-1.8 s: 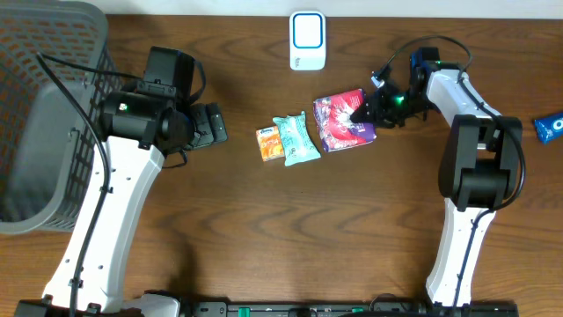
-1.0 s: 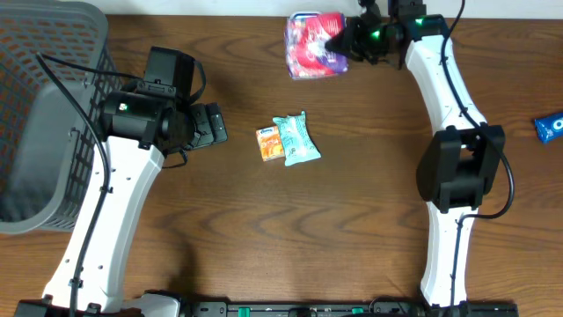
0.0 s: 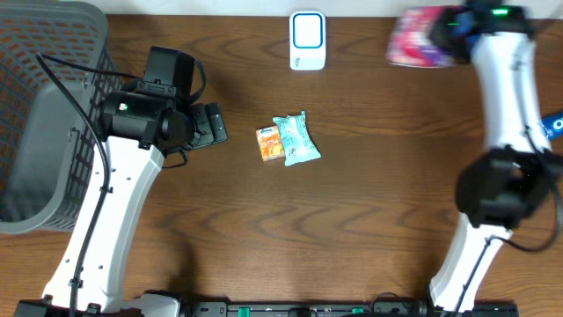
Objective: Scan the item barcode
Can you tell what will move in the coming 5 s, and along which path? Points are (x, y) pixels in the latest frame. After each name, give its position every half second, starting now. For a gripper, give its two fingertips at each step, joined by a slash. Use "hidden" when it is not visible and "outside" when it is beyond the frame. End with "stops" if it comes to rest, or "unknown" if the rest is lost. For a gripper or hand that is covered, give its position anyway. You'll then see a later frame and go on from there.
pink and purple packet: (421, 37) (519, 71) (530, 95) (534, 92) stops
teal wipes packet: (296, 138) (296, 138) (296, 138) (296, 138) (296, 138) (295, 139) (294, 139) (325, 133) (369, 127) (378, 131) (355, 136)
right gripper: (430, 33)/(433, 39) (520, 60)/(523, 66) (521, 66)/(536, 79) (381, 95)/(406, 107) (303, 130)/(315, 134) (300, 135)/(310, 138) (296, 138)/(303, 141) (322, 131)/(329, 133) (359, 122)/(367, 124) (362, 123)/(370, 127) (333, 133)/(343, 136)

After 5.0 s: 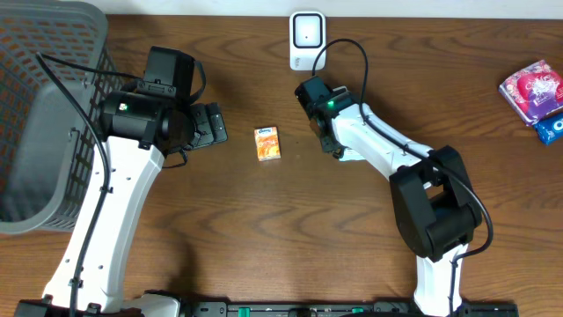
teal wipes packet: (355, 136) (355, 136) (355, 137) hidden (357, 137) (359, 138) (361, 139) (359, 139) (343, 101) (311, 48) (330, 39)
right gripper: (333, 133)/(343, 136) (349, 126)/(361, 131) (355, 130)/(363, 134) (352, 125)/(358, 129) (335, 126)/(344, 129) (314, 127)/(329, 130) (340, 121)/(361, 124) (358, 129)/(369, 132) (341, 95)/(345, 98) (313, 42)/(316, 48) (333, 36)/(336, 41)

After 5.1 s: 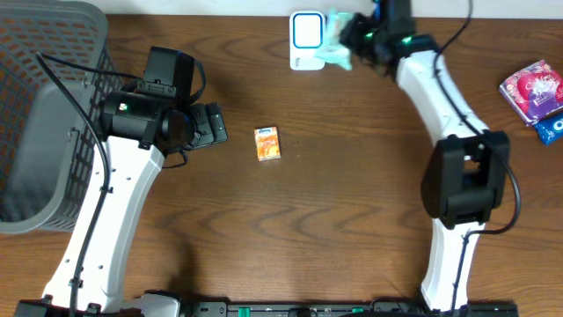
teal wipes packet: (337, 40) (508, 97) (537, 142) (543, 151) stops
small orange tissue pack: (267, 144) (267, 144) (267, 144) (267, 144) (267, 144) (266, 146) (269, 150) (282, 154) (296, 158) (304, 138) (312, 85)
right gripper: (340, 36)/(342, 41) (509, 79)/(515, 86) (512, 92)/(530, 110) (358, 97)/(387, 105) (277, 130)/(302, 131) (268, 143)/(284, 144) (270, 148)/(279, 149) (284, 151)/(290, 153) (298, 155)/(302, 157) (307, 135)/(309, 138) (316, 83)/(318, 86)

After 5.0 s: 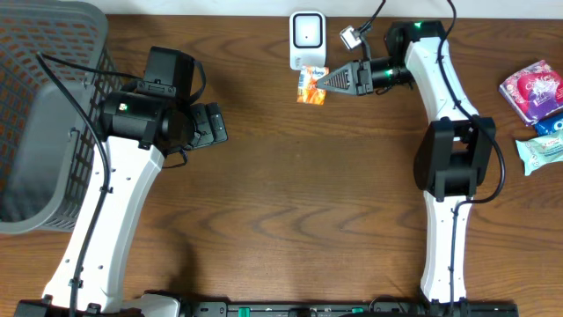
teal wipes packet: (543, 151) (543, 151) (543, 151) (543, 151) (543, 151) (543, 151) (543, 151) (543, 151) (543, 151) (554, 157) hidden
small orange tissue pack: (312, 85) (324, 69) hidden hidden hidden hidden (477, 138) (477, 139) (478, 139) (510, 148) (518, 151)
right gripper: (316, 83)/(318, 86) (327, 67)/(329, 70) (302, 15)/(308, 14) (292, 17)/(299, 15) (368, 19)/(375, 18) (484, 37)/(492, 40) (503, 76)/(516, 84) (494, 106)/(512, 114) (467, 130)/(489, 133) (494, 123)/(513, 128) (471, 99)/(492, 105)

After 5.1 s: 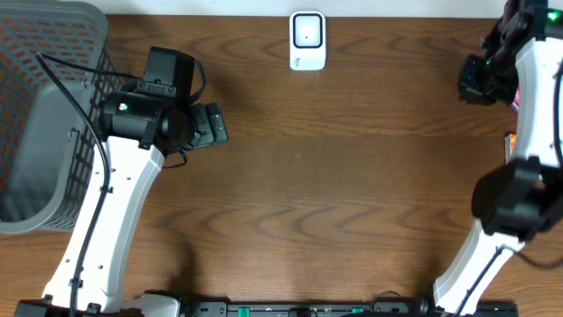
right gripper: (463, 93)/(486, 100) (437, 146)/(459, 151) (412, 198)/(433, 202) (401, 193)/(423, 197) (384, 188)/(418, 185) (383, 185)/(435, 174) (387, 185)/(438, 176) (402, 181)/(454, 178) (408, 180)/(461, 177) stops

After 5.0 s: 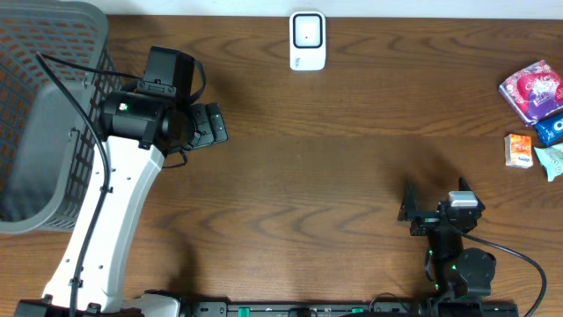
left gripper: (208, 126)/(218, 123) (208, 126)/(218, 123) (208, 126)/(218, 123) (208, 127)/(218, 124) (200, 171)/(214, 168) (150, 188)/(214, 194) (139, 174)/(191, 173) (141, 175)/(193, 175) stops

